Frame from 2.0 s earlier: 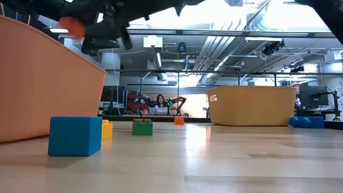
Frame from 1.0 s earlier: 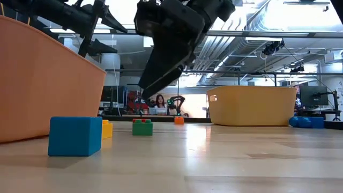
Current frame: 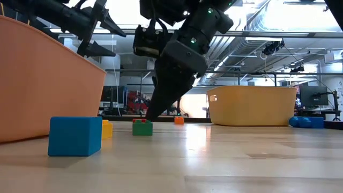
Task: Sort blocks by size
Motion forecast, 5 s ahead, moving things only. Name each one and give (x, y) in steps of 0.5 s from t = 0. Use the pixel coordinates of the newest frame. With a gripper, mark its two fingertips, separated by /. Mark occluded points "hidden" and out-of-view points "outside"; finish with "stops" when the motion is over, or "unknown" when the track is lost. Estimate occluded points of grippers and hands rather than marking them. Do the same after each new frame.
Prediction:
small green block: (143, 128) (144, 127) (146, 127) (141, 118) (117, 76) (93, 34) hidden hidden hidden hidden hidden
robot's left gripper: (116, 54)/(126, 37) (116, 55)/(126, 37) (116, 55)/(126, 38) (115, 56)/(125, 38) (115, 57)/(125, 40) (114, 58)/(124, 41) (114, 58)/(124, 41) (113, 60)/(124, 43) (114, 60)/(124, 42) (122, 45)/(130, 26) (126, 36)/(131, 13)
robot's right gripper: (148, 119)/(148, 118) (168, 125)/(161, 126) (146, 96)/(144, 100) (145, 123)/(146, 123) (141, 124)/(143, 123) (93, 21)/(99, 25) (61, 13)/(76, 29) (124, 36)/(128, 49) (188, 88)/(186, 98) (170, 91)/(170, 95) (136, 115)/(137, 115)

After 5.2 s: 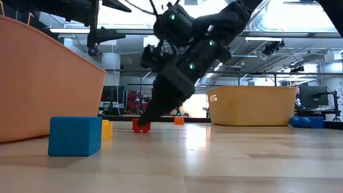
small red block: (141, 125) (141, 125) (138, 112) (100, 39) (70, 43) hidden hidden hidden hidden hidden hidden
small yellow block: (101, 130) (101, 130) (101, 130) (101, 130) (101, 130) (101, 130) (101, 130) (101, 130) (127, 64) hidden hidden
robot's right gripper: (137, 124)/(139, 122) (138, 124)/(140, 123) (138, 119)/(140, 119) (97, 29)/(101, 34) (78, 19)/(90, 36) (162, 65)/(162, 84) (87, 104)/(110, 111) (81, 144)/(103, 140) (131, 73)/(136, 75) (82, 26)/(89, 35) (77, 4)/(95, 35)

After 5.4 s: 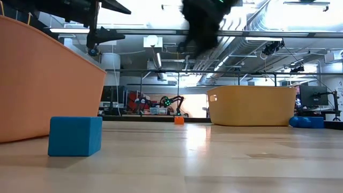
large blue studded block: (307, 122) (307, 122) (307, 122) (303, 122) (300, 122) (298, 123) (296, 123) (291, 123) (286, 123) (273, 124) (267, 125)
yellow plastic bin: (252, 106) (252, 106) (252, 106) (248, 106) (244, 106) (240, 106) (237, 105) stops
robot's right gripper: (175, 50)/(184, 60) (291, 106)/(316, 102) (292, 116)/(313, 108) (288, 128)/(297, 124) (278, 123)/(286, 120) (272, 118)/(279, 116) (275, 94)/(280, 91) (302, 112)/(302, 112) (292, 118)/(292, 118) (274, 112)/(274, 112) (252, 62)/(252, 62)

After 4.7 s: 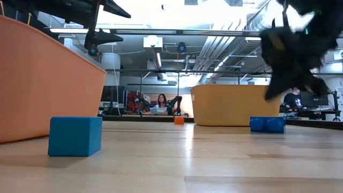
large blue studded block: (267, 125) (267, 125) (267, 123) (267, 114) (261, 120) (252, 123) (235, 114) (228, 76) stops
robot's left gripper: (124, 39)/(131, 18) (124, 39)/(131, 18) (123, 40)/(130, 19) (123, 41)/(130, 20) (122, 42)/(130, 22) (122, 42)/(130, 22) (122, 42)/(130, 22) (122, 43)/(130, 22) (124, 38)/(131, 15) (145, 36)/(152, 14) (173, 51)/(182, 33)
robot's right gripper: (266, 102)/(267, 102) (262, 70)/(263, 73) (265, 110)/(273, 112) (267, 129)/(274, 126) (272, 140)/(277, 135) (268, 138)/(269, 133) (245, 126)/(246, 122) (215, 68)/(223, 68) (230, 87)/(245, 89) (229, 82)/(243, 86) (234, 84)/(247, 86)

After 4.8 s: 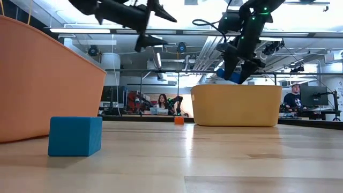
small orange block: (179, 121) (179, 121) (179, 121) (179, 121) (179, 121) (179, 121) (179, 121) (168, 121) (143, 122) (152, 126) (156, 127)
robot's left gripper: (167, 41)/(175, 21) (175, 61)/(185, 43) (168, 93)/(178, 91) (170, 114)/(173, 119) (175, 113)/(178, 117) (181, 112)/(181, 112) (180, 114)/(180, 114) (166, 119)/(166, 119) (140, 124)/(140, 124) (154, 128)/(154, 128) (165, 76)/(165, 76)
robot's right gripper: (226, 81)/(238, 85) (234, 85)/(250, 86) (239, 64)/(253, 69) (238, 58)/(253, 64) (236, 55)/(251, 64) (235, 53)/(249, 63) (234, 51)/(249, 62) (234, 51)/(248, 62) (234, 52)/(248, 62) (233, 51)/(249, 62) (225, 46)/(240, 58)

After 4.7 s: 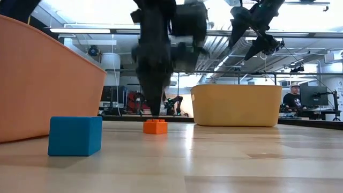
small orange block: (155, 127) (156, 127) (156, 127) (156, 127) (159, 100) (138, 44) (67, 9) (17, 22) hidden hidden hidden
robot's left gripper: (155, 118)/(155, 118) (164, 69)/(163, 68) (174, 97)/(157, 98) (164, 129)/(147, 133) (158, 135)/(151, 136) (160, 33)/(159, 30) (68, 21)/(66, 14) (10, 52)/outside (126, 11)/outside (134, 35)/outside (120, 106)/(105, 93)
robot's right gripper: (230, 49)/(245, 61) (225, 45)/(240, 58) (225, 45)/(240, 58) (225, 45)/(240, 58) (225, 45)/(240, 58) (227, 50)/(245, 59) (230, 51)/(249, 60) (225, 55)/(240, 66) (228, 52)/(236, 65) (240, 54)/(242, 66) (262, 22)/(264, 48)

